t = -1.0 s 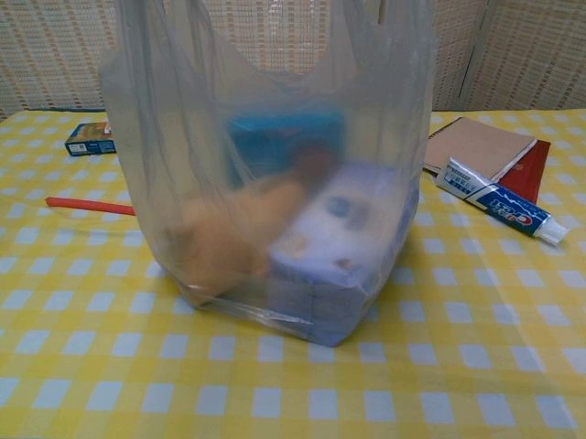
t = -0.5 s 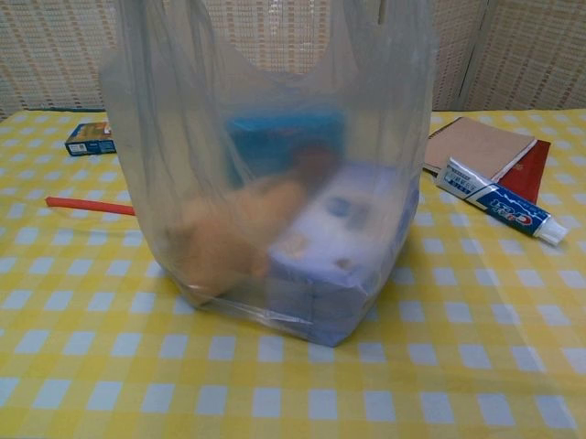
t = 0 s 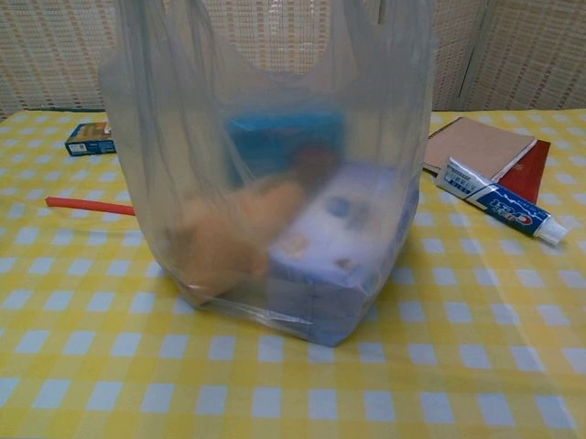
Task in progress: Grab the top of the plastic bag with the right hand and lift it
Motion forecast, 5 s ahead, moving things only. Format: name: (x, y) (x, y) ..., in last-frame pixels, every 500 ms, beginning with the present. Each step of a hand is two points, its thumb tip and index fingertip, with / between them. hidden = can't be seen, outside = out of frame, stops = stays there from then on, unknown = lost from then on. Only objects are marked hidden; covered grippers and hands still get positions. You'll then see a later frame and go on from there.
translucent plastic bag with items inside: (270, 176) (270, 176) (270, 176) (271, 175) (271, 174) (267, 178) (264, 181) (264, 184) (262, 186) (257, 188) (246, 188)
black five-fingered robot hand: outside (584, 44)/(494, 0) (525, 38)/(432, 0) (466, 42)/(371, 0) (415, 80)/(325, 0) (362, 94)/(277, 0) (314, 104)/(234, 3) (262, 118)/(195, 11) (217, 118)/(159, 7) (170, 112)/(121, 5) (116, 109)/(80, 13)

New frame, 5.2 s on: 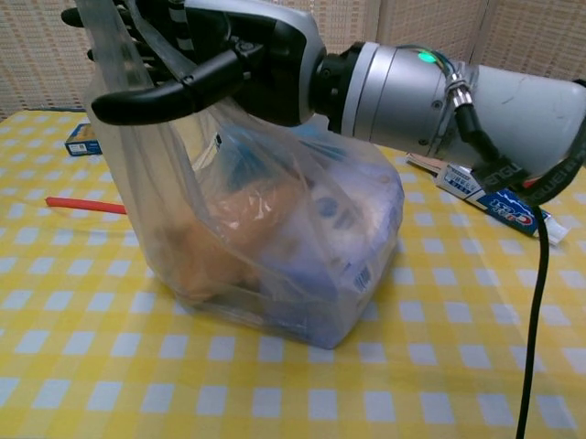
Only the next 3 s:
translucent plastic bag with items inside: (242, 188) (233, 181) (234, 173) (238, 177) (246, 178) (249, 159) (227, 128)
black five-fingered robot hand: (94, 108)/(63, 16) (55, 55)/(55, 11) (101, 0)/(101, 0) (129, 0)/(125, 0) (165, 0)/(155, 0) outside outside

